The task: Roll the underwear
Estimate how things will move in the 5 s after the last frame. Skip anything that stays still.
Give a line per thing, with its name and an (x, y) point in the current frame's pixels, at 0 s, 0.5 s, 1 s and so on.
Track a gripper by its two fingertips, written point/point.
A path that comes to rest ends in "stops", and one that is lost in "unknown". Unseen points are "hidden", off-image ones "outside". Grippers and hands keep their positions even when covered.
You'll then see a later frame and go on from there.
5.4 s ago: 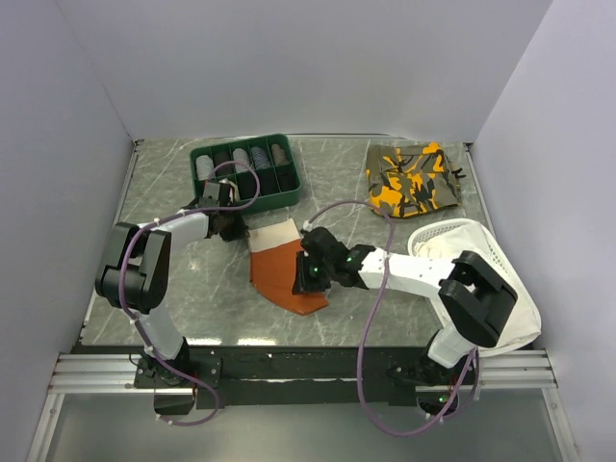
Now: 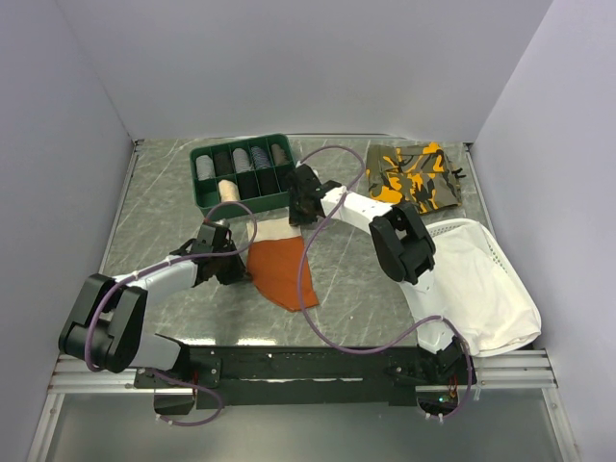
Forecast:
orange underwear with cream waistband: (281, 263) (282, 271) (284, 279) (285, 288) (286, 296) (287, 298) (287, 298) (286, 298) (284, 298) stops
robot's left gripper: (248, 276)/(250, 275) (246, 275)/(253, 272) (230, 278)/(252, 268) (223, 276)/(249, 263) (230, 272)/(255, 260) (249, 267)/(257, 263) (260, 284)/(262, 283) (260, 293)/(262, 292) stops
robot's right gripper: (293, 223)/(296, 224) (293, 222)/(298, 222) (274, 250)/(278, 250) (283, 273)/(286, 272) (290, 304)/(294, 303) (276, 258)/(278, 258) (268, 269)/(270, 269) (266, 268)/(269, 267) (264, 263)/(267, 263) (260, 253)/(263, 252) (261, 253)/(264, 252)

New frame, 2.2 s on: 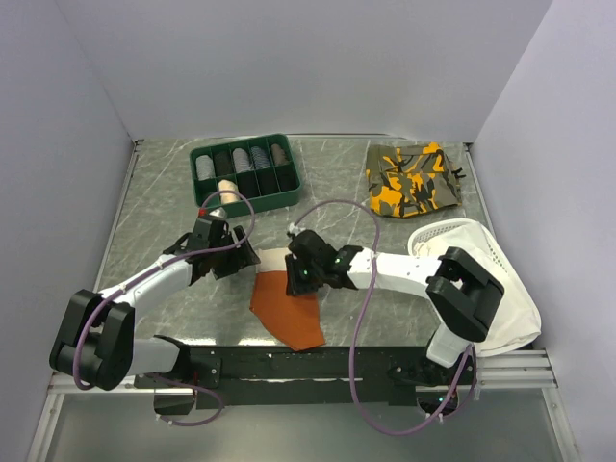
robot's left gripper: (238, 269)/(259, 260) (253, 271)/(257, 269) (262, 287)/(264, 286) (261, 293)/(263, 292) (257, 292)/(259, 291) (257, 292)/(258, 291) (256, 292)/(257, 291) (245, 291)/(258, 284) (232, 286)/(256, 273) (225, 281)/(250, 266) (229, 266)/(253, 251)
robot's right gripper: (288, 292)/(292, 291) (270, 260)/(272, 260) (267, 271)/(269, 270) (266, 267)/(268, 267) (264, 257)/(267, 257) (261, 255)/(264, 254) (265, 249)/(270, 248) (275, 280)/(278, 279) (273, 291)/(276, 290) (270, 293)/(272, 292) (280, 279)/(285, 278)

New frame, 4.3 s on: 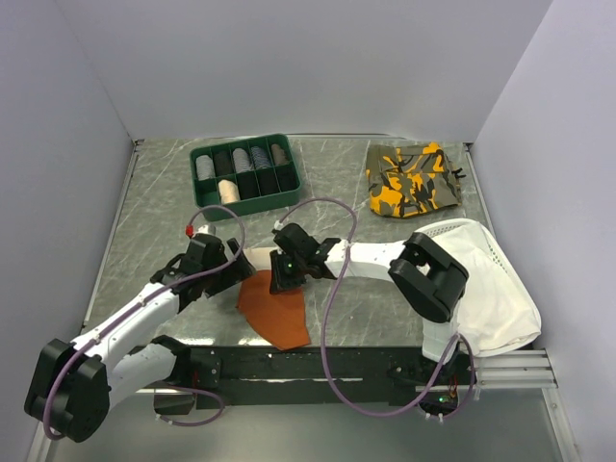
orange underwear with cream waistband: (273, 298) (277, 294) (280, 289) (283, 284) (287, 280) stops
robot's left gripper: (227, 284)/(254, 269) (225, 273)/(250, 258) (236, 254)/(259, 239) (246, 242)/(268, 228) (251, 244)/(263, 236) (254, 240)/(263, 234) (255, 240)/(262, 235) (259, 241)/(262, 239) (249, 243)/(262, 236) (253, 242)/(261, 238) (257, 241)/(260, 239)
robot's right gripper: (271, 292)/(274, 291) (273, 288)/(276, 287) (287, 270)/(292, 268) (293, 267)/(312, 265) (299, 269)/(319, 268) (301, 271)/(321, 270) (302, 273)/(321, 272) (299, 277)/(318, 276) (295, 281)/(314, 279) stops

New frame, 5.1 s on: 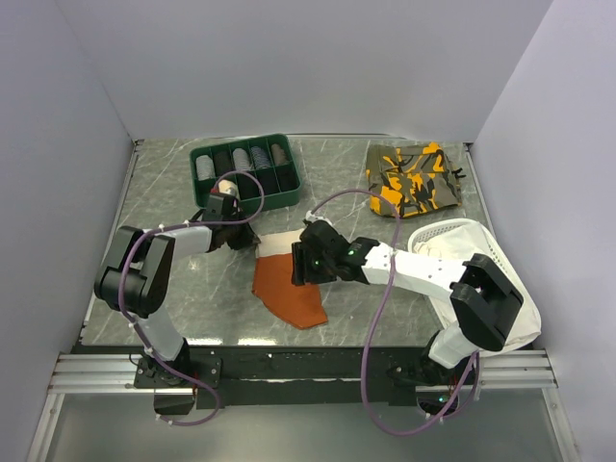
robot's right gripper: (293, 281)/(311, 279) (267, 290)/(284, 284) (255, 293)/(267, 287) (253, 294)/(264, 288) (250, 294)/(262, 289) (264, 290)/(276, 286) (247, 284)/(260, 280) (246, 288)/(257, 284) (247, 293)/(256, 289) (241, 290)/(252, 285) (247, 286)/(257, 282)

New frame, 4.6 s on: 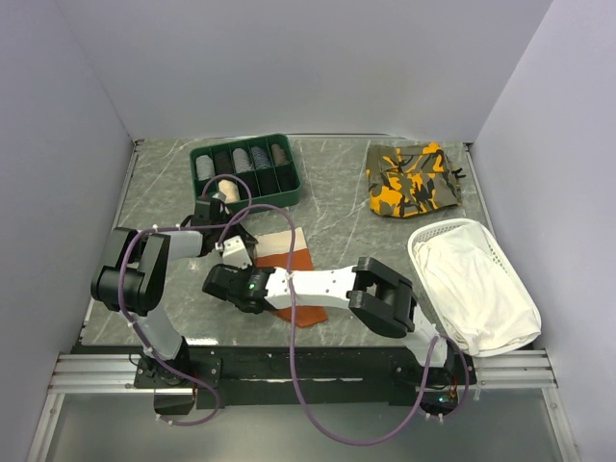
robot's left gripper: (256, 241)/(256, 241) (256, 241)/(256, 241) (255, 241)/(255, 241) (255, 241)/(255, 241) (255, 241)/(255, 241) (239, 247)/(239, 247) (230, 257)/(230, 257) (233, 254)/(233, 254) (249, 245)/(249, 245) (258, 240)/(258, 240) (264, 241)/(264, 241)
robot's right gripper: (243, 290)/(254, 285) (247, 286)/(258, 282) (248, 290)/(257, 286) (250, 290)/(257, 287) (254, 286)/(254, 286) (257, 294)/(257, 294) (254, 299)/(254, 299) (268, 294)/(268, 294) (278, 295)/(278, 295) (286, 287)/(286, 287) (290, 286)/(290, 286)

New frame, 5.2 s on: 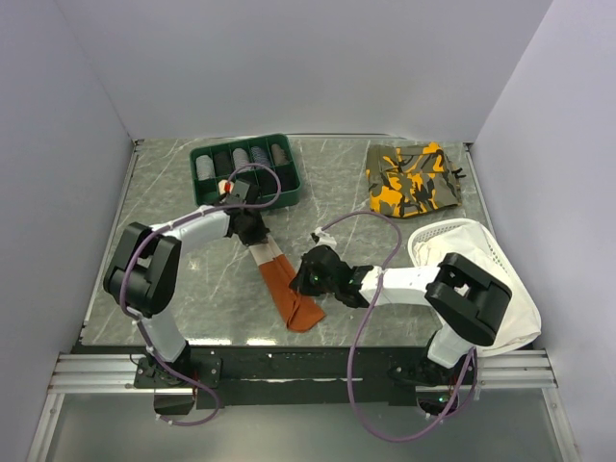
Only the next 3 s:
robot's left gripper: (266, 240)/(266, 240) (269, 238)/(270, 238) (270, 229)/(277, 225) (257, 224)/(272, 217) (234, 256)/(250, 248) (233, 259)/(248, 250) (233, 262)/(248, 253)
robot's right gripper: (291, 285)/(291, 285) (295, 284)/(295, 284) (297, 285)/(301, 286) (301, 267)/(318, 271) (279, 240)/(294, 241) (273, 242)/(286, 242) (275, 244)/(283, 244)

